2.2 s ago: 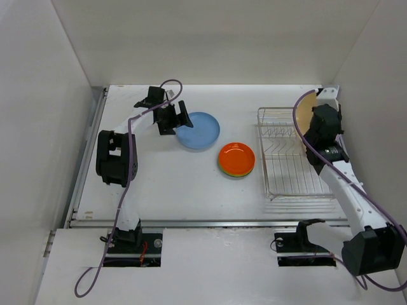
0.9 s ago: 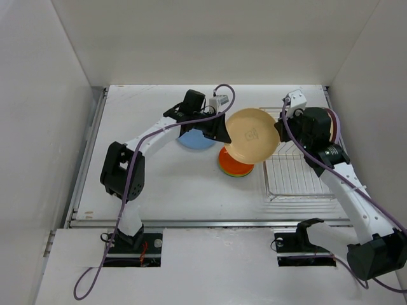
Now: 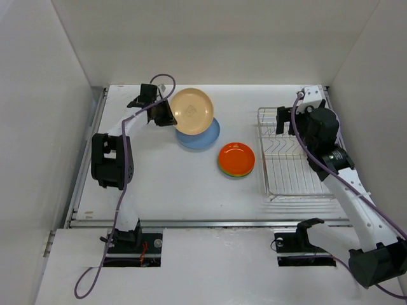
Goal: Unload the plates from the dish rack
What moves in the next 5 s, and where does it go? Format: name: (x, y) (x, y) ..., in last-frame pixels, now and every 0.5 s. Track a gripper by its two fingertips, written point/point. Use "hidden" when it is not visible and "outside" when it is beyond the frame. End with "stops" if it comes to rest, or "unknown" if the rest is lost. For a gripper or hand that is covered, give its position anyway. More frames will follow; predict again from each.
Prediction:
tan plate: (191, 111) (196, 121) (198, 128) stops
tan plate: hidden hidden (317, 134) (317, 134) (317, 134) (324, 124) (310, 120) (279, 123) (255, 133) (247, 135) (206, 113)
robot's left gripper: (176, 123)/(178, 123) (175, 131)/(183, 128) (170, 132)/(187, 126) (172, 116)/(189, 110) (172, 117)/(189, 111) (172, 117)/(189, 111) (174, 117)/(191, 111) (208, 124)/(220, 123) (224, 134)/(234, 137) (227, 138)/(228, 138) (188, 120)/(189, 120)
robot's right gripper: (277, 115)/(302, 111) (284, 114)/(309, 111) (304, 118)/(322, 117) (324, 123)/(336, 123) (330, 128)/(333, 128) (344, 124)/(344, 124) (349, 119)/(349, 119) (304, 117)/(304, 117) (279, 123)/(279, 123) (265, 129)/(275, 124) (281, 117)/(306, 113)

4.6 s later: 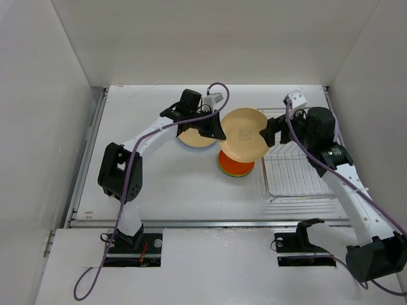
tan plate: (245, 135) (194, 106) (197, 119) (199, 127) stops
purple plate: (323, 132) hidden hidden (323, 132) (323, 132) (324, 125) (305, 118) (265, 127) (248, 135) (221, 117) (202, 113)
robot's left gripper: (224, 137)/(226, 138) (178, 118)/(180, 118) (179, 131)/(185, 128) (172, 127)/(190, 121) (172, 115)/(190, 110) (173, 116)/(191, 110) (180, 116)/(196, 111) (219, 130)/(232, 133) (227, 140)/(228, 141) (209, 129)/(211, 130) (185, 125)/(186, 125)
robot's right gripper: (260, 131)/(279, 121) (286, 113)/(312, 111) (296, 114)/(322, 115) (321, 120)/(340, 122) (332, 129)/(338, 130) (345, 128)/(345, 128) (343, 119)/(343, 119) (286, 122)/(286, 122) (271, 127)/(271, 127) (265, 127)/(286, 119) (273, 120)/(296, 114)

